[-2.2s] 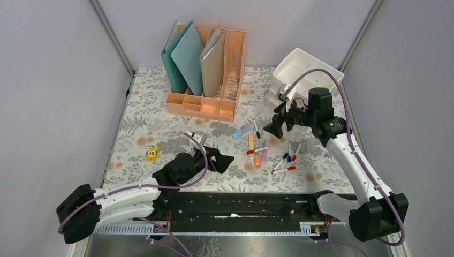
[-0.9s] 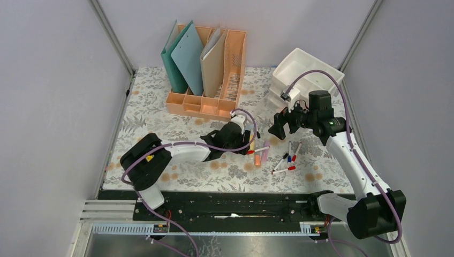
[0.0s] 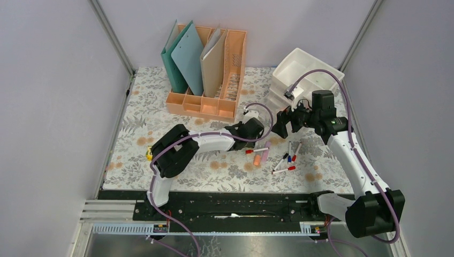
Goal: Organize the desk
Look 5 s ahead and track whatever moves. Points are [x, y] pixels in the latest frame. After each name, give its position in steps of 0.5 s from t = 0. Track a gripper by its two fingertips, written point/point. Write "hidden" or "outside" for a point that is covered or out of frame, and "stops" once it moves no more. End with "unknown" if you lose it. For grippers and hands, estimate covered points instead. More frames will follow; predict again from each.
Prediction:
yellow highlighter: hidden hidden hidden [253, 129] [256, 131] hidden hidden hidden [284, 115] stops
robot's left gripper: [245, 140]/[251, 141] [236, 141]/[240, 142] [241, 130]/[245, 130] [251, 123]/[254, 123] [254, 123]/[257, 123] [229, 121]/[245, 123] [219, 139]/[236, 144] [222, 141]/[239, 148] [234, 134]/[251, 144] [240, 129]/[252, 138] [238, 129]/[247, 136]
robot's right gripper: [271, 129]/[284, 117] [269, 131]/[281, 119] [260, 141]/[266, 131] [252, 141]/[257, 133] [253, 136]/[253, 135] [263, 128]/[265, 126] [290, 112]/[293, 110] [287, 118]/[300, 107] [289, 113]/[305, 102] [276, 127]/[289, 114] [270, 131]/[280, 118]

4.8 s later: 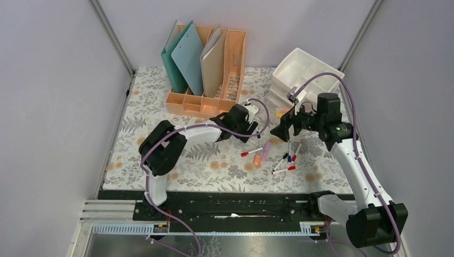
blue highlighter: hidden hidden [243, 133] [242, 139] [256, 141] [261, 137] [262, 132] hidden hidden hidden hidden
robot's left gripper: [239, 128]/[249, 136] [241, 132]/[244, 135] [237, 141]/[240, 143] [240, 141]/[242, 142] [255, 142]/[258, 143] [260, 136]/[262, 137] [258, 137]/[266, 140] [235, 138]/[250, 146] [221, 147]/[236, 154] [222, 152]/[236, 160] [232, 159]/[243, 169]
robot's right gripper: [271, 131]/[281, 118] [270, 132]/[280, 118] [269, 132]/[279, 119] [263, 136]/[270, 127] [260, 130]/[264, 128] [257, 130]/[259, 129] [258, 131]/[259, 130] [271, 121]/[274, 119] [290, 109]/[294, 107] [287, 111]/[298, 102] [291, 99]/[303, 88]

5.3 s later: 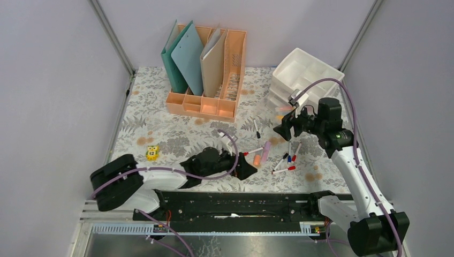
pink highlighter: [265, 151] [265, 151] hidden hidden hidden [260, 142] [264, 138] [267, 133] [285, 113] hidden hidden
robot's left gripper: [245, 161]/[257, 169] [261, 155]/[277, 162] [263, 152]/[275, 157] [259, 155]/[266, 158] [255, 157]/[257, 158] [257, 150]/[259, 151] [263, 144]/[265, 144] [260, 142]/[271, 146] [235, 147]/[252, 155] [225, 152]/[242, 160] [225, 152]/[242, 159]
robot's right gripper: [274, 128]/[284, 117] [278, 123]/[290, 114] [280, 120]/[293, 112] [280, 120]/[294, 113] [279, 121]/[291, 113] [266, 128]/[273, 124] [261, 130]/[264, 128] [262, 130]/[263, 129] [279, 102]/[282, 100] [273, 109]/[275, 107] [273, 109]/[276, 106]

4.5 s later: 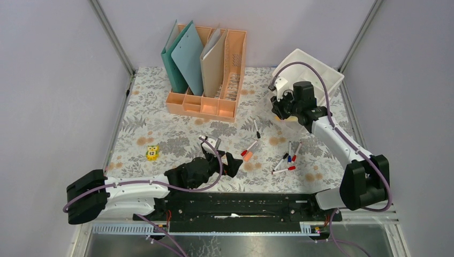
robot's left gripper: [225, 152]/[242, 160] [225, 152]/[242, 159] [225, 152]/[242, 160] [225, 152]/[242, 160] [226, 152]/[242, 160] [226, 152]/[242, 160] [227, 152]/[243, 160] [227, 153]/[244, 161] [228, 153]/[244, 161] [236, 158]/[250, 166] [247, 155]/[259, 162]
robot's right gripper: [273, 110]/[275, 107] [273, 109]/[276, 106] [273, 104]/[276, 102] [273, 108]/[276, 105] [273, 107]/[276, 104] [279, 106]/[282, 103] [280, 108]/[283, 106] [275, 114]/[291, 104] [274, 116]/[291, 106] [271, 118]/[286, 105] [268, 138]/[278, 124]

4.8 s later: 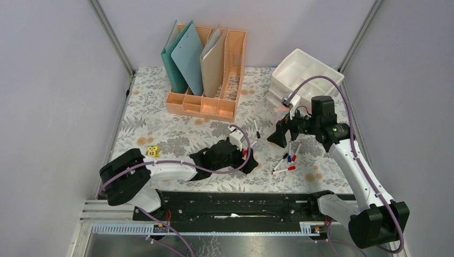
orange highlighter: [250, 154] hidden hidden hidden hidden [251, 143] [257, 143] [262, 143] [268, 137] [278, 126] hidden
red-capped white marker: [249, 148] hidden hidden hidden hidden [239, 143] stops
robot's left gripper: [244, 155]/[258, 163] [249, 153]/[259, 159] [248, 150]/[258, 156] [248, 152]/[254, 156] [250, 154]/[252, 155] [246, 154]/[247, 155] [255, 145]/[257, 146] [261, 148]/[262, 149] [263, 148]/[264, 148] [246, 144]/[254, 148] [222, 142]/[236, 147]
robot's right gripper: [268, 138]/[278, 124] [269, 136]/[280, 123] [269, 136]/[280, 123] [270, 136]/[281, 123] [270, 136]/[281, 123] [265, 140]/[274, 128] [260, 141]/[266, 133] [260, 138]/[262, 132] [261, 135]/[261, 134] [265, 125]/[267, 124] [287, 105]/[290, 103]

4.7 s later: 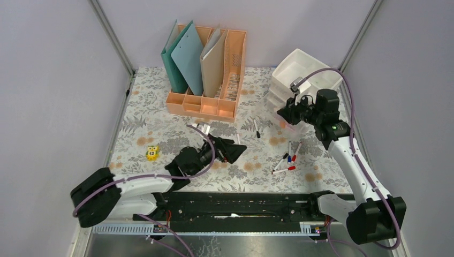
robot's left gripper: [234, 141]/[246, 145] [219, 146]/[233, 151] [217, 147]/[232, 152] [216, 150]/[230, 155] [216, 149]/[230, 155] [216, 150]/[230, 155] [219, 151]/[233, 156] [228, 154]/[241, 159] [249, 149]/[260, 154] [255, 150]/[265, 154] [256, 149]/[266, 153]
robot's right gripper: [278, 111]/[280, 109] [284, 109]/[295, 101] [283, 105]/[297, 95] [269, 121]/[279, 108] [261, 134]/[265, 127] [281, 121]/[282, 119] [287, 117]/[292, 109] [286, 108]/[293, 100] [310, 80]/[322, 72] [281, 111]/[290, 101] [284, 103]/[294, 93]

